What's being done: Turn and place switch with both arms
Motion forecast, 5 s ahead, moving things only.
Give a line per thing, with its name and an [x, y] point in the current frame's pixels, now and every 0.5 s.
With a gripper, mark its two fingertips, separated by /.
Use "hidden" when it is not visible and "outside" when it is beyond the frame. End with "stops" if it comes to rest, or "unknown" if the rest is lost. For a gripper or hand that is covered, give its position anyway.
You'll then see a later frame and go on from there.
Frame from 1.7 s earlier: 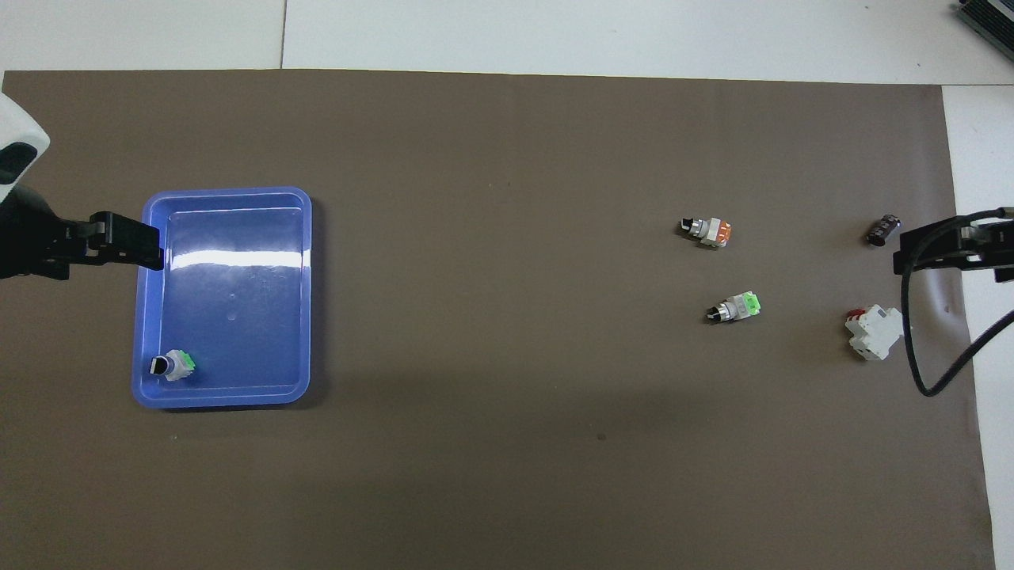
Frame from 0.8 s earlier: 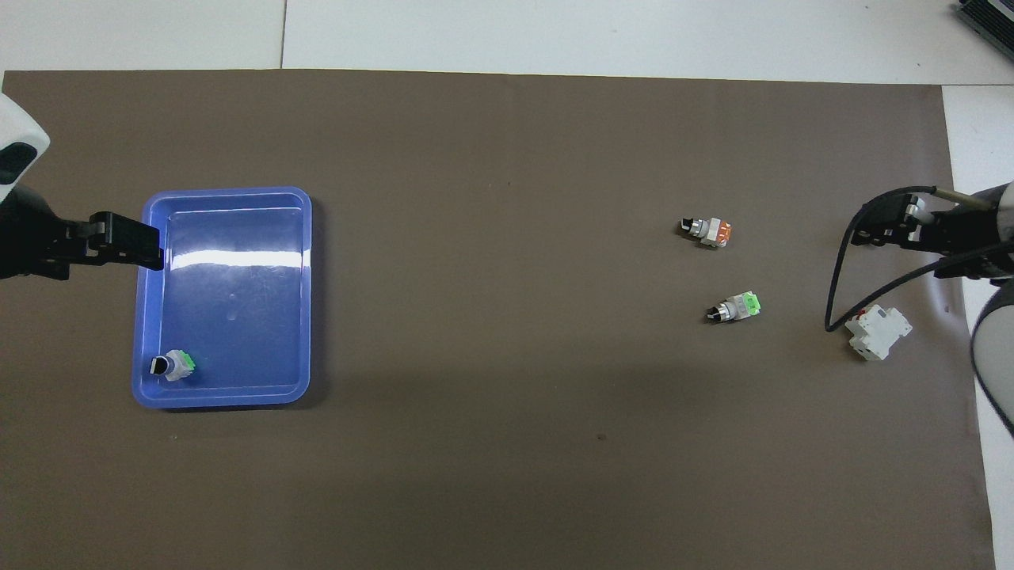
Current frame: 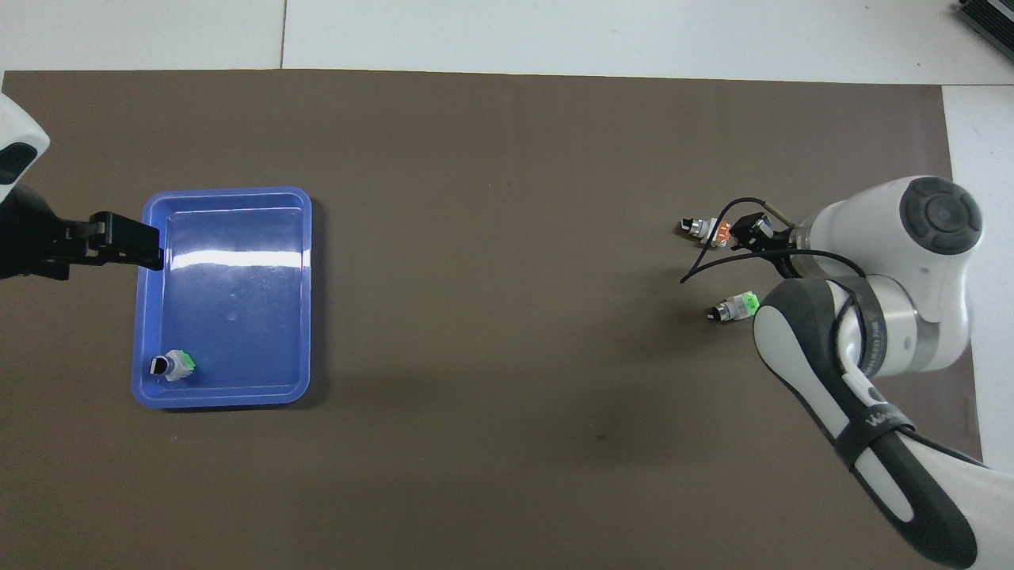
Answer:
green and grey selector switch: [735, 307] [735, 307] [739, 309] [720, 303] [641, 282] [541, 260] [456, 256] [406, 270] [395, 277] stops
robot's left gripper: [154, 259]/[64, 268] [154, 259]/[64, 268] [154, 259]/[64, 268] [154, 259]/[64, 268] [154, 259]/[64, 268] [161, 262]/[72, 270] [252, 271]/[176, 297] [311, 228]/[271, 293] [365, 234]/[349, 284] [361, 255]/[351, 296] [362, 259]/[356, 292]
robot's right gripper: [775, 286]/[731, 245] [756, 312]/[717, 272] [753, 320]/[721, 288] [728, 315]/[715, 293] [649, 296]/[643, 269] [528, 273]/[526, 240] [446, 273]/[449, 235] [397, 290]/[401, 251] [388, 296]/[391, 257] stops

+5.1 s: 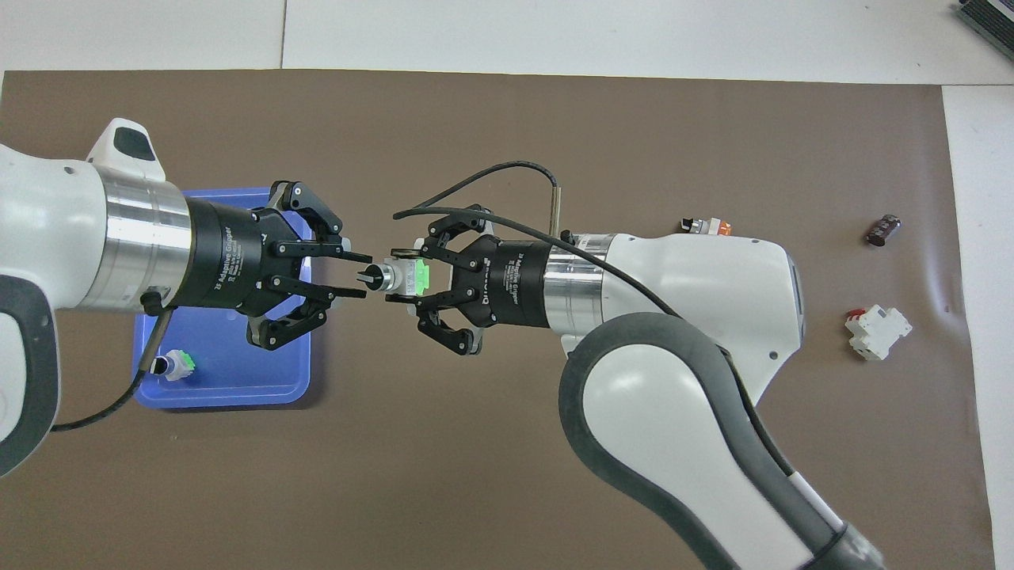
green and grey selector switch: [395, 277] [397, 274] [399, 271] [399, 271] [399, 271] [399, 271] [397, 279] [392, 295] [388, 309] [382, 316] [342, 335]
robot's left gripper: [362, 257]/[357, 290] [372, 257]/[369, 282] [371, 262]/[370, 274] [371, 263]/[370, 272] [373, 262]/[370, 271] [375, 264]/[369, 270] [374, 272]/[367, 274] [366, 298]/[360, 296] [364, 312]/[356, 308] [362, 319]/[355, 316] [325, 340]/[318, 337]
robot's right gripper: [388, 295]/[392, 256] [388, 295]/[392, 256] [390, 290]/[395, 251] [390, 290]/[395, 251] [391, 289]/[396, 250] [391, 290]/[396, 251] [390, 295]/[394, 257] [382, 316]/[385, 277] [379, 327]/[382, 289] [382, 327]/[385, 281] [440, 300]/[445, 216]

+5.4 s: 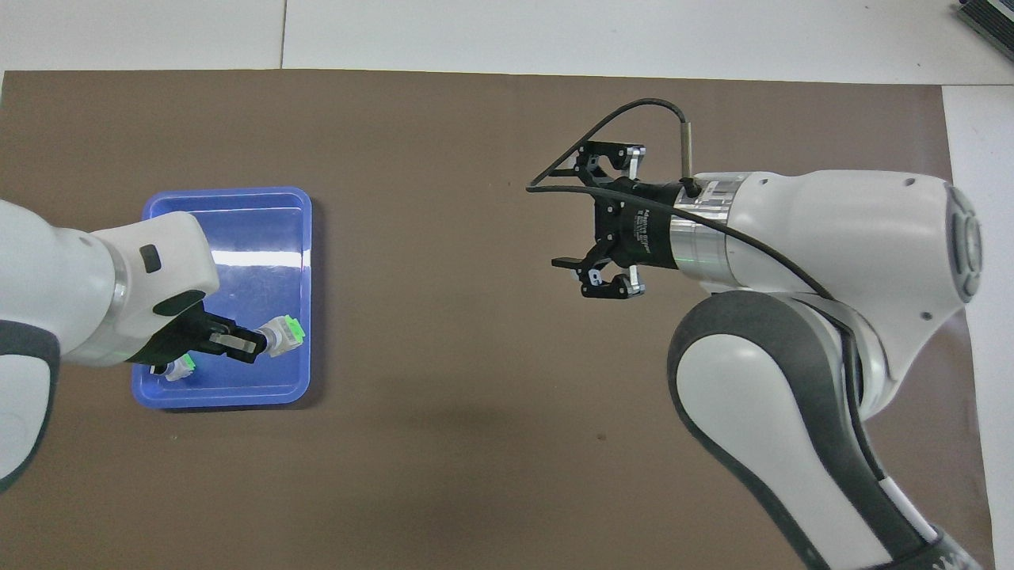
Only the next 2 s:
green and grey selector switch: [279, 336] [203, 332] [235, 323] [255, 329] [252, 329]
robot's left gripper: [257, 342]/[250, 340] [178, 339]/[171, 338] [215, 328]/[209, 327] [240, 322]/[213, 320] [218, 274]/[140, 266]
robot's right gripper: [550, 257]/[549, 176] [699, 260]/[667, 193] [820, 248]/[759, 202] [960, 244]/[872, 221] [954, 252]/[866, 230]

